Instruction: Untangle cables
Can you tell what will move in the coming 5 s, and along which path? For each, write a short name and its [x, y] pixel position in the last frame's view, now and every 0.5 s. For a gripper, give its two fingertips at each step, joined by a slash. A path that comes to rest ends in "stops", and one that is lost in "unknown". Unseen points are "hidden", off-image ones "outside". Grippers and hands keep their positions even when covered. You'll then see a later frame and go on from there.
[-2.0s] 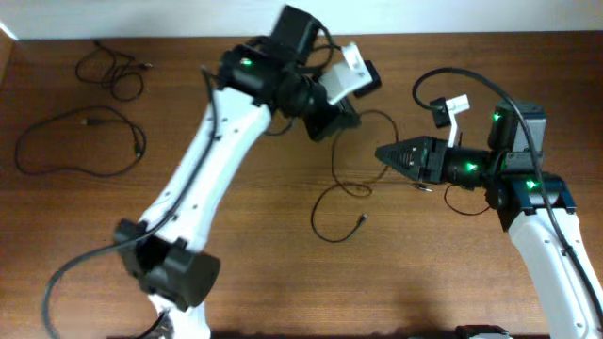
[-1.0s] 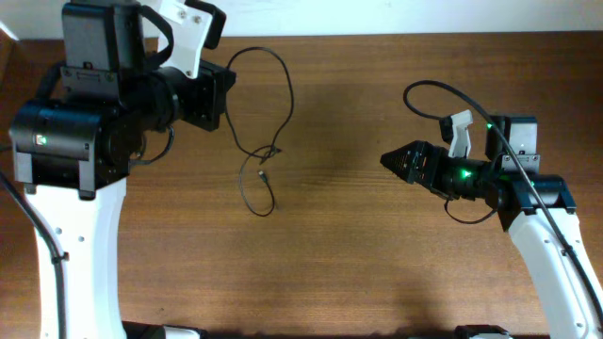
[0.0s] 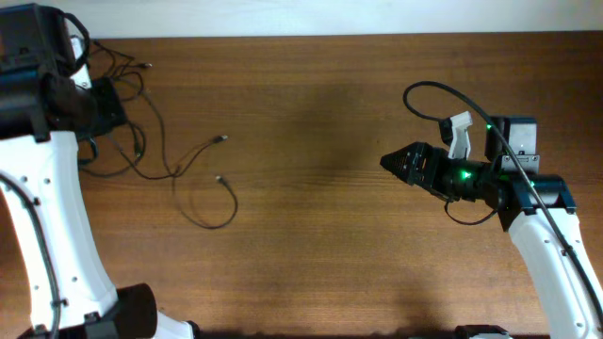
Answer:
thin black USB cable: [168, 164] [146, 168] [124, 173] [102, 177] [102, 187] [103, 197] [104, 205] [109, 203] [115, 202] stops
robot's left gripper: [99, 119]/[99, 119] [75, 129]/[75, 129] [10, 153]/[10, 153] [14, 183]/[14, 183] [10, 222]/[10, 222] outside [1, 247]/[13, 228] [50, 212]/[66, 186] [22, 254]/[39, 235] [38, 219]/[47, 193] [79, 195]/[98, 162]

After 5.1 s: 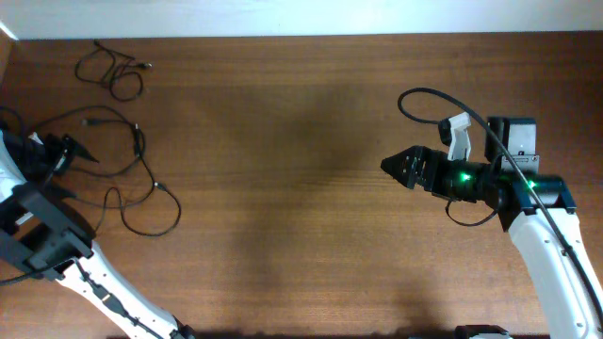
thin black USB cable: [115, 202] [122, 201] [122, 205] [112, 216] [101, 227] [87, 234] [75, 240] stops
robot's left gripper: [80, 194]/[100, 162] [89, 221]/[112, 179] [113, 229]/[125, 193] [75, 244]/[75, 244] [30, 259]/[30, 259] outside outside/[16, 202] [20, 183]/[41, 146] [48, 199]/[91, 181] [63, 207]/[93, 202] [71, 215]/[91, 212]

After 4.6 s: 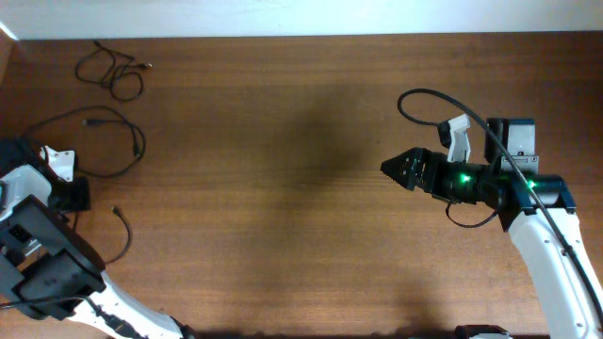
thin black USB cable: [75, 240] [75, 242] [74, 243] [74, 245] [75, 247] [74, 248] [69, 247] [65, 247] stops
robot's left gripper: [67, 206]/[90, 203] [70, 218]/[87, 214] [81, 216]/[81, 216] [103, 218]/[103, 218] [115, 224]/[115, 224] [101, 213]/[133, 225] [91, 192]/[127, 209] [106, 110]/[145, 145] [230, 124]/[255, 161] [237, 128]/[264, 165] [237, 128]/[264, 165]
robot's right gripper: [383, 167]/[412, 178] [384, 167]/[412, 178] [385, 166]/[414, 177] [385, 166]/[414, 177] [385, 166]/[414, 177] [384, 163]/[413, 175] [384, 163]/[413, 175] [388, 166]/[418, 173] [411, 208]/[450, 214] [418, 217]/[460, 224] [414, 215]/[456, 225]

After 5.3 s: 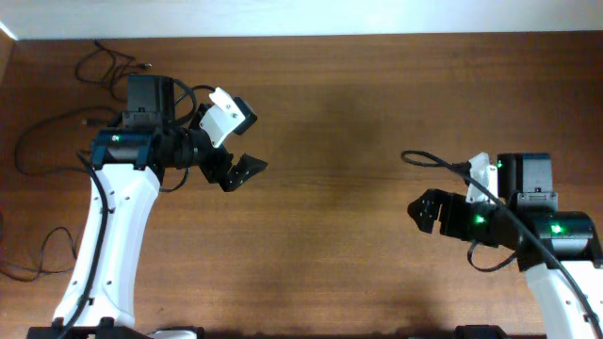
robot's left gripper: [237, 128]/[263, 165] [237, 128]/[263, 164] [236, 128]/[263, 164] [236, 128]/[263, 164] [236, 128]/[263, 164] [236, 128]/[263, 164] [236, 128]/[263, 164] [236, 128]/[263, 164] [237, 128]/[263, 165] [237, 153]/[263, 187] [199, 196]/[244, 204]
robot's right gripper: [410, 209]/[452, 219] [412, 216]/[458, 201] [417, 212]/[467, 192] [426, 203]/[480, 189] [424, 209]/[475, 198] [438, 204]/[489, 202] stops

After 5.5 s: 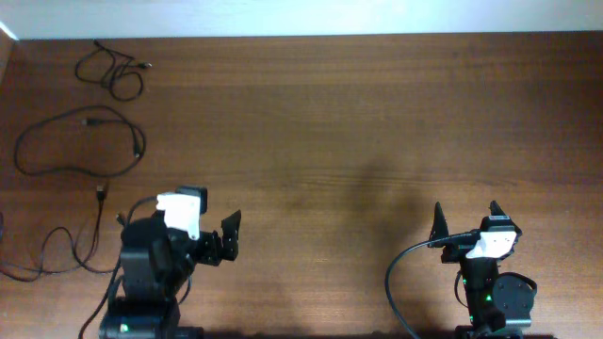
robot's left gripper: [189, 207]/[236, 213] [190, 201]/[237, 208] [189, 194]/[237, 204] [186, 203]/[234, 211] [167, 207]/[217, 205] stops

